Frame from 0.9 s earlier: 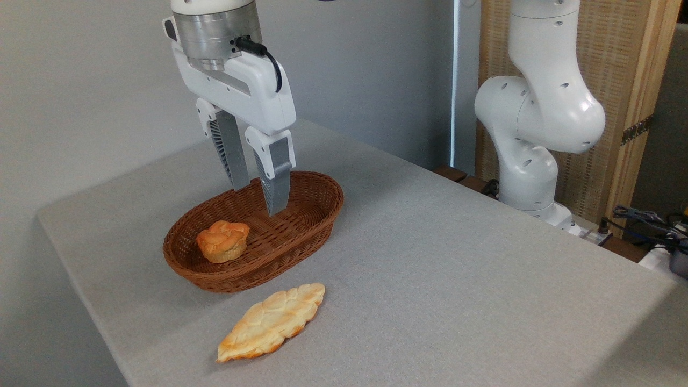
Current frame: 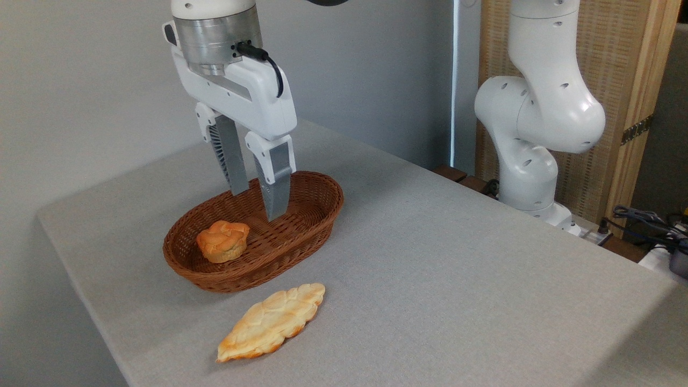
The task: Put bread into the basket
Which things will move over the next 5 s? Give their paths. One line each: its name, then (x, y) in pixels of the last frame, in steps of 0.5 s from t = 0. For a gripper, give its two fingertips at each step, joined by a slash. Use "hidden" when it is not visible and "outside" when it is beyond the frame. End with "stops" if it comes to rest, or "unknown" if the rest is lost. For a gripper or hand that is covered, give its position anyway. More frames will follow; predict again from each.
leaf-shaped bread: (271, 321) (271, 321) (271, 321) (271, 321) (271, 321) (272, 321) (272, 323) (269, 323) (266, 299) (272, 239) (277, 180)
robot gripper: (240, 192)/(276, 217) (237, 250)/(276, 278) (243, 299)/(283, 330) (248, 305)/(287, 335) (254, 309)/(289, 338) (260, 311)/(290, 338) (263, 314)/(288, 336) (261, 314)/(284, 334) (258, 290)/(280, 308) (265, 231)/(283, 248) (271, 173)/(287, 188)

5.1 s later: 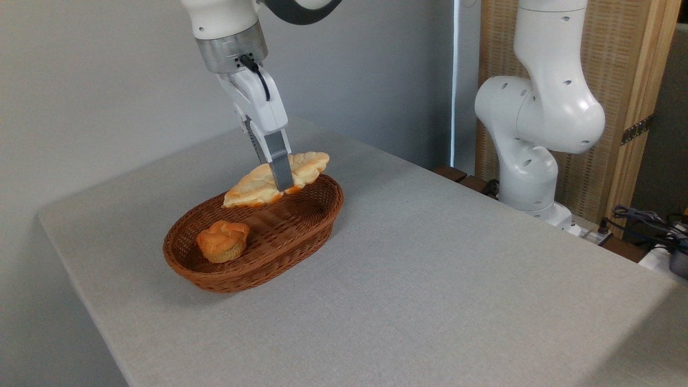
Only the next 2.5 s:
leaf-shaped bread: (275, 181) (273, 180) (275, 212) stops
robot gripper: (270, 174)/(285, 189) (267, 167)/(282, 184) (260, 164)/(279, 188) (249, 167)/(278, 192) stops

